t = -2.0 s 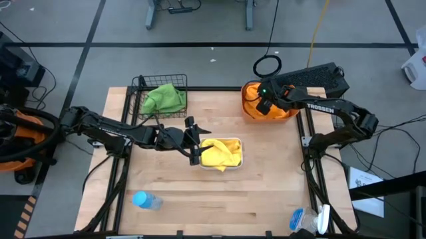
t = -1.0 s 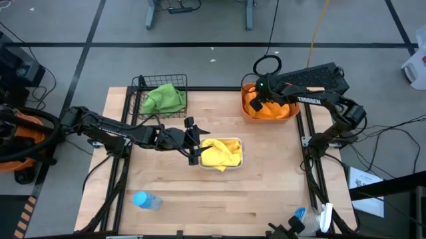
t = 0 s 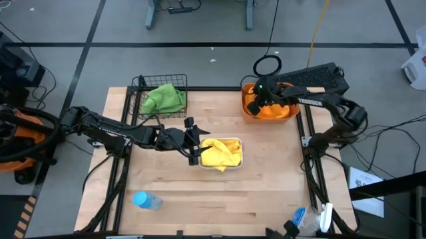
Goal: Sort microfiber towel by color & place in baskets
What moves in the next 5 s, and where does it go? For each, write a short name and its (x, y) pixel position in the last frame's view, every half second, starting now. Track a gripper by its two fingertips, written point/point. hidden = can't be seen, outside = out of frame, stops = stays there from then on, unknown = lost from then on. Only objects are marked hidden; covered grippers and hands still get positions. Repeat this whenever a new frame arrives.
robot's left gripper: (210, 133)/(212, 146) (210, 133)/(212, 146) (206, 132)/(208, 145) (197, 140)/(198, 146) (183, 141)/(183, 141) (176, 142)/(176, 142) (173, 140)/(173, 140) (169, 135)/(169, 135) (168, 133)/(168, 134) (167, 135)/(167, 135) (163, 135)/(163, 135)
robot's right gripper: (255, 100)/(255, 100) (258, 99)/(258, 99) (253, 106)/(253, 106) (251, 133)/(251, 133) (253, 140)/(253, 140) (254, 146)/(254, 146) (255, 146)/(255, 146) (259, 143)/(259, 143) (261, 150)/(261, 150) (266, 149)/(266, 149) (269, 152)/(269, 152)

